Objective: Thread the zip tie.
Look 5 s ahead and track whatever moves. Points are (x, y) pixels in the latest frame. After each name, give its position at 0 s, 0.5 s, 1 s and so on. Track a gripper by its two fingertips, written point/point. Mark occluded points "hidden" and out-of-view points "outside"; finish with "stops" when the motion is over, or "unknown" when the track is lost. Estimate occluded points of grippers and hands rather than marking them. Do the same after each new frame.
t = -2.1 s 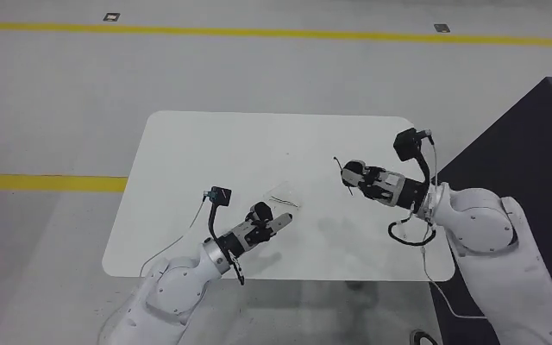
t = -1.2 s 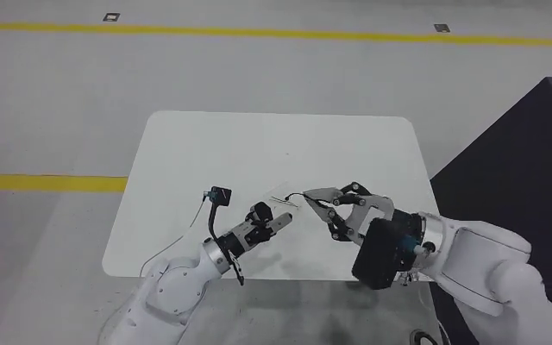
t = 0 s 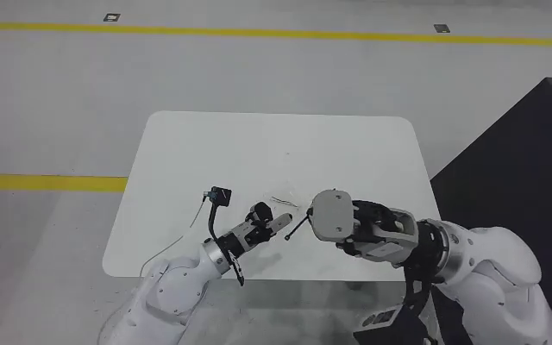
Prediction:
black zip tie: (310, 214) (288, 211) (288, 234) (306, 280) (318, 256) (277, 271) (278, 297) (282, 277) (284, 266) (307, 223) (344, 160)
robot's right gripper: (304, 215)/(305, 214) (281, 213)/(282, 212) (280, 238)/(281, 237) (294, 286)/(295, 285) (317, 253)/(318, 252) (271, 280)/(271, 278) (263, 310)/(264, 309) (275, 290)/(275, 288) (288, 258)/(289, 257) (270, 275)/(270, 274) (317, 169)/(318, 168)

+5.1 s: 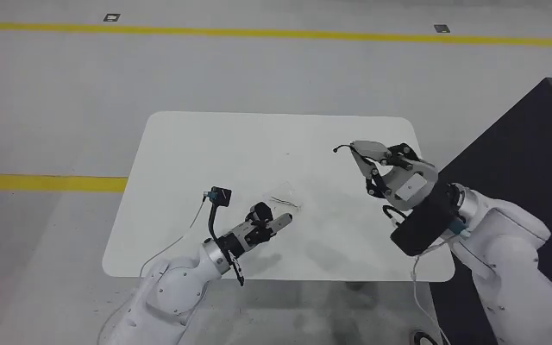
black zip tie: (351, 147) (360, 143) (367, 138) stops
robot's left gripper: (267, 209)/(291, 217) (267, 209)/(291, 217) (267, 209)/(291, 217) (275, 182)/(316, 203) (274, 174)/(316, 198) (270, 173)/(303, 206) (275, 172)/(304, 211) (289, 160)/(310, 203) (287, 174)/(303, 214) (285, 183)/(292, 204) (286, 191)/(291, 208)
robot's right gripper: (345, 148)/(345, 148) (356, 145)/(357, 144) (365, 139)/(365, 139) stops

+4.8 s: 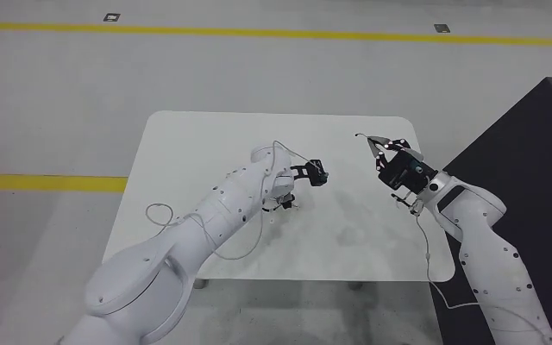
black zip tie: (367, 138) (367, 138) (367, 138) (367, 138) (367, 138) (367, 138) (367, 138) (367, 138) (367, 138) (361, 152) (367, 160)
black zip tie: (285, 201) (285, 201) (285, 201) hidden hidden hidden (287, 202) (289, 198) (298, 183) (312, 167) (326, 148)
robot's left gripper: (284, 188)/(289, 206) (284, 191)/(289, 207) (286, 191)/(292, 206) (286, 197)/(290, 210) (287, 197)/(292, 210) (286, 199)/(290, 212) (288, 205)/(288, 205) (289, 199)/(289, 200) (296, 186)/(296, 187) (313, 171)/(314, 171) (328, 150)/(328, 151)
robot's right gripper: (365, 139)/(365, 139) (365, 139)/(365, 139) (365, 139)/(365, 139) (365, 139)/(365, 139) (365, 139)/(365, 139) (365, 139)/(365, 139) (365, 139)/(365, 139) (365, 139)/(365, 139) (365, 139)/(365, 139) (358, 153)/(358, 152) (364, 162)/(365, 161)

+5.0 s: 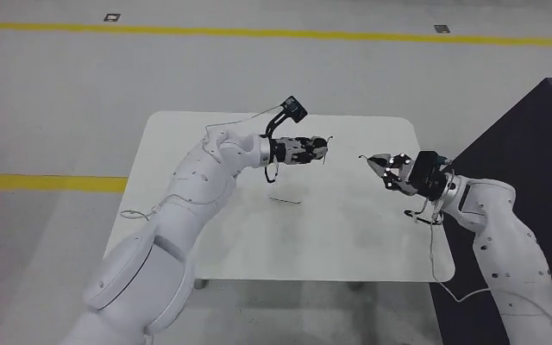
black zip tie: (367, 160) (356, 171) (355, 178) (354, 186) (352, 195) (350, 201) (350, 201) (350, 201) (350, 201) (352, 199) (358, 192)
black zip tie: (326, 148) (345, 155) stops
robot's left gripper: (328, 150)/(328, 151) (348, 155)/(348, 155) (346, 153)/(346, 153) (345, 150)/(345, 150) (346, 157)/(345, 157) stops
robot's right gripper: (364, 162)/(365, 161) (354, 172)/(354, 171) (348, 177)/(348, 176) (343, 193)/(344, 193) (349, 199)/(349, 198) (347, 204)/(347, 203) (347, 204)/(347, 203) (347, 204)/(347, 203) (347, 204)/(347, 203) (347, 204)/(347, 203) (359, 190)/(359, 189)

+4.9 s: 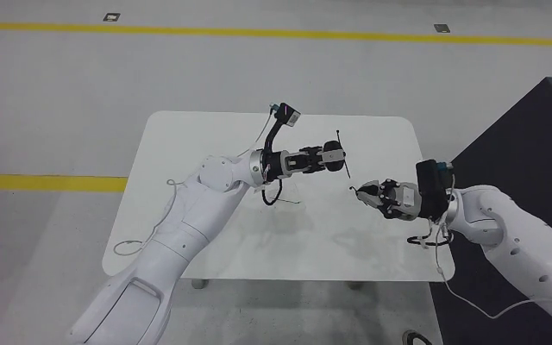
black zip tie: (357, 193) (361, 189) (359, 191) (358, 191) (357, 190) (356, 189) (357, 188) (359, 186) (360, 185) (363, 177) (366, 168)
black zip tie: (343, 155) (343, 159) (348, 163) (347, 166) (346, 164) (346, 162) (345, 162) (344, 161) (346, 165) (352, 157) (359, 146)
robot's left gripper: (346, 155)/(346, 155) (346, 158)/(346, 158) (351, 163)/(351, 163) (350, 166)/(350, 166) (351, 167)/(351, 167) (349, 162)/(349, 162) (346, 160)/(346, 160) (348, 162)/(348, 162) (348, 166)/(348, 166) (348, 164)/(349, 165) (343, 152)/(345, 161)
robot's right gripper: (354, 195)/(354, 195) (357, 191)/(357, 191) (356, 192)/(356, 191) (355, 192)/(355, 191) (354, 192)/(354, 191) (351, 191)/(351, 190) (354, 188)/(354, 187) (354, 186)/(354, 185) (356, 184)/(356, 183) (357, 184)/(357, 183) (365, 165)/(365, 165)

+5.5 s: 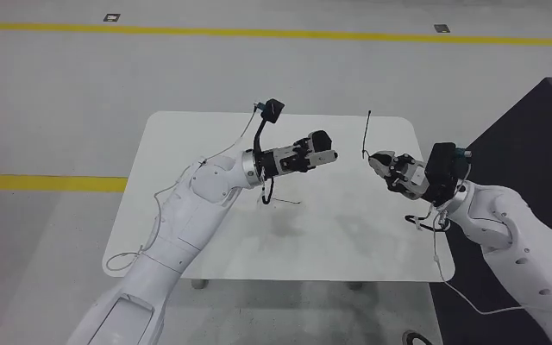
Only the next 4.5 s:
black zip tie: (366, 135) (365, 135) (362, 135) (354, 142) stops
robot's left gripper: (329, 141)/(335, 157) (330, 162)/(350, 177) (341, 171)/(359, 176) (344, 166)/(358, 168) (351, 165)/(360, 167) (352, 164)/(357, 165) (352, 166)/(356, 166) stops

